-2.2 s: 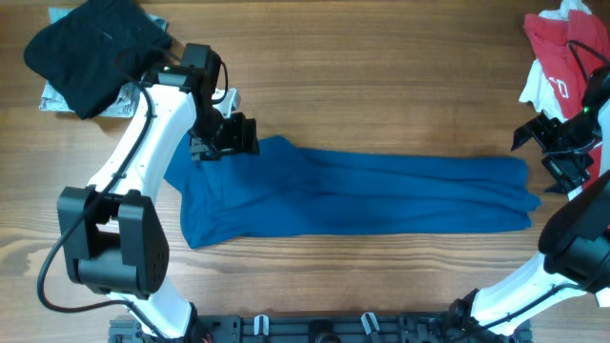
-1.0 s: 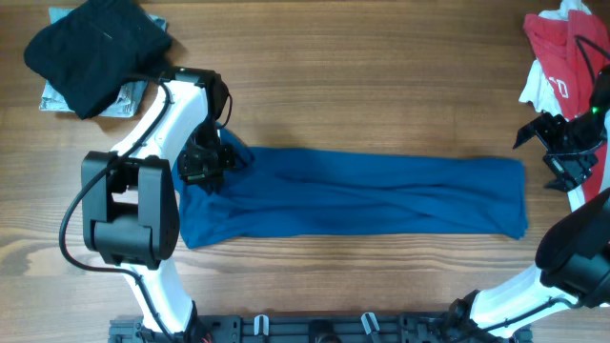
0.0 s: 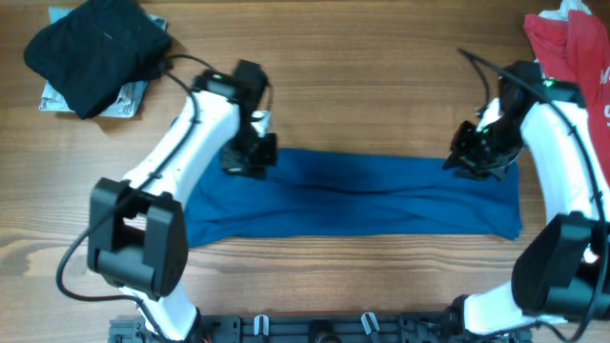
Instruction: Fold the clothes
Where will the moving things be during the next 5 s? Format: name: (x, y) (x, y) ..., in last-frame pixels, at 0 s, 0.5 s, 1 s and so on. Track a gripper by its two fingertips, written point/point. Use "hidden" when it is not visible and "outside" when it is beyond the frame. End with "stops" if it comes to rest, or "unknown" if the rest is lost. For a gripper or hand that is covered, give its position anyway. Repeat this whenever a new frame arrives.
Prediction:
blue shirt: (326, 190) (326, 190) (326, 190) (326, 190) (326, 190) (326, 190) (326, 190) (308, 187) (282, 185) (255, 185) (259, 186)
robot's left gripper: (261, 177)/(261, 177) (343, 162)/(343, 162) (329, 190)/(329, 190) (279, 215)/(279, 215) (310, 194)/(311, 194) (272, 186)/(308, 190) (306, 192)/(306, 192) (280, 188)/(280, 188) (215, 178)/(215, 178) (161, 196)/(196, 174) (174, 191)/(212, 166)
robot's right gripper: (446, 168)/(453, 173) (399, 187)/(399, 187) (399, 186)/(399, 186) (399, 187)/(399, 188) (414, 190)/(414, 190) (424, 211)/(468, 236) (432, 212)/(454, 225) (432, 207)/(453, 219) (409, 174)/(446, 191) (415, 161)/(450, 172) (401, 176)/(423, 190)

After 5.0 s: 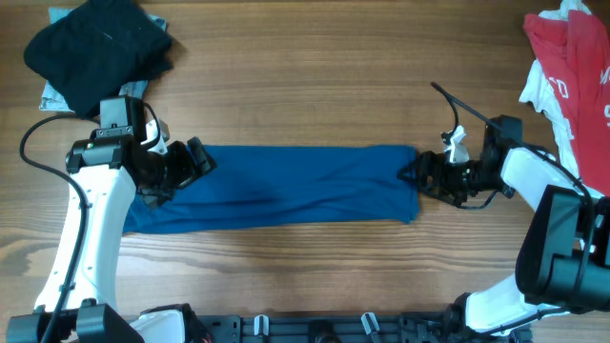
blue shirt: (259, 186) (281, 183) (303, 179) (298, 178) (285, 178) stops
robot's left gripper: (174, 191)/(212, 166) (174, 191)/(213, 166) (175, 193)/(213, 168) (175, 194)/(213, 169) (175, 201)/(214, 175) (175, 201)/(214, 176) (175, 201)/(214, 176) (175, 202)/(214, 176) (175, 201)/(214, 176) (179, 207)/(217, 182) (179, 208)/(217, 183)
robot's right gripper: (401, 176)/(423, 190) (390, 200)/(390, 201) (461, 174)/(461, 174) (455, 171)/(456, 171) (397, 172)/(398, 172) (368, 170)/(393, 177) (406, 156)/(447, 173) (392, 158)/(399, 162) (354, 135)/(378, 146) (436, 147)/(469, 166) (405, 163)/(423, 178)

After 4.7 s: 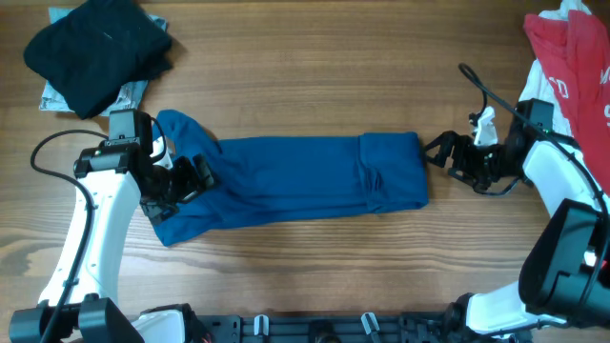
blue shirt: (285, 178) (288, 178) (302, 177) (311, 175) (302, 175) (293, 176) stops
robot's left gripper: (179, 208)/(217, 183) (179, 208)/(217, 183) (179, 209)/(217, 184) (179, 209)/(217, 184) (179, 209)/(217, 184) (179, 210)/(217, 185) (179, 211)/(217, 186) (179, 212)/(217, 186) (179, 212)/(217, 186) (182, 191)/(219, 169) (171, 163)/(204, 145)
robot's right gripper: (420, 154)/(447, 171) (395, 174)/(403, 180) (437, 171)/(438, 172) (423, 167)/(425, 167) (356, 182)/(379, 185) (377, 136)/(377, 136) (346, 145)/(346, 145) (380, 163)/(386, 164) (356, 205)/(356, 205) (353, 166)/(392, 173) (353, 166)/(392, 173)

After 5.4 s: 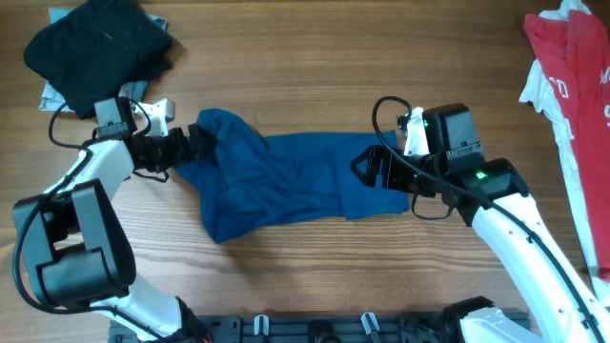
blue shirt: (291, 176) (294, 179) (286, 175) (274, 170) (281, 170) (295, 171) (309, 172) (313, 172) (313, 172) (317, 177) (322, 180)
robot's left gripper: (186, 153)/(216, 143) (208, 179)/(232, 164) (219, 179)/(219, 179) (179, 149)/(180, 148) (271, 161)/(271, 161) (330, 155)/(334, 155) (275, 126)/(321, 117) (216, 197)/(244, 182) (236, 208)/(266, 192) (236, 207)/(267, 191) (236, 204)/(268, 187)
robot's right gripper: (353, 167)/(392, 173) (354, 169)/(393, 176) (354, 170)/(393, 177) (357, 169)/(396, 176) (423, 145)/(461, 166) (412, 157)/(447, 179) (403, 153)/(436, 175) (322, 142)/(351, 142) (327, 164)/(335, 164) (375, 180)/(376, 180) (380, 181)/(402, 183)

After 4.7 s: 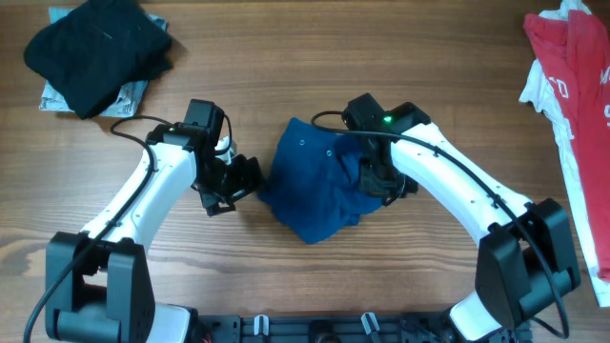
blue shirt: (321, 180) (324, 180) (324, 180) (329, 183) (337, 187) (349, 192) (361, 196) (360, 182) (349, 154) (259, 83) (156, 40)
robot's left gripper: (236, 207)/(268, 191) (236, 204)/(269, 187) (235, 204)/(269, 187) (236, 201)/(268, 185) (248, 153)/(286, 148) (287, 180)/(290, 180) (313, 199)/(327, 192) (308, 175)/(342, 175) (341, 176)/(342, 176) (227, 56)/(229, 56) (109, 11)/(114, 10)
robot's right gripper: (382, 194)/(390, 194) (352, 155)/(377, 156) (359, 195)/(359, 195) (362, 223)/(391, 223) (346, 166)/(384, 167) (342, 165)/(378, 167) (347, 142)/(383, 150) (450, 132)/(483, 155) (449, 141)/(484, 162) (448, 156)/(483, 177) (448, 159)/(482, 182)

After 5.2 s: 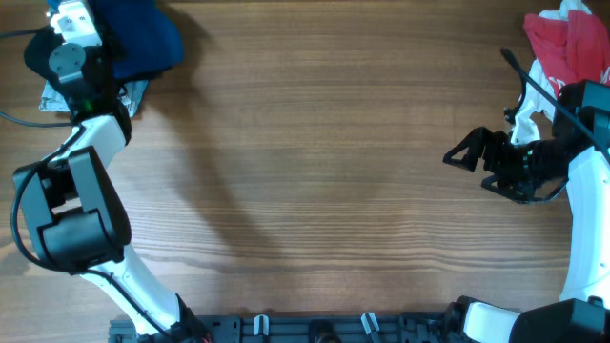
blue shirt: (122, 33) (105, 41) (95, 45) (94, 45) stops
robot's left gripper: (86, 10)/(91, 9) (44, 75)/(62, 64) (36, 12)/outside (110, 46)/(112, 45) (45, 38)/(49, 36) outside (156, 150)/(213, 145) (149, 240)/(201, 247) stops
robot's right gripper: (448, 159)/(482, 183) (448, 160)/(482, 183) (448, 159)/(482, 181) (447, 163)/(481, 185) (447, 166)/(480, 187) (455, 155)/(490, 174) (441, 236)/(490, 238) (443, 247)/(493, 248) (445, 245)/(493, 250) (452, 226)/(509, 214) (410, 198)/(461, 169)

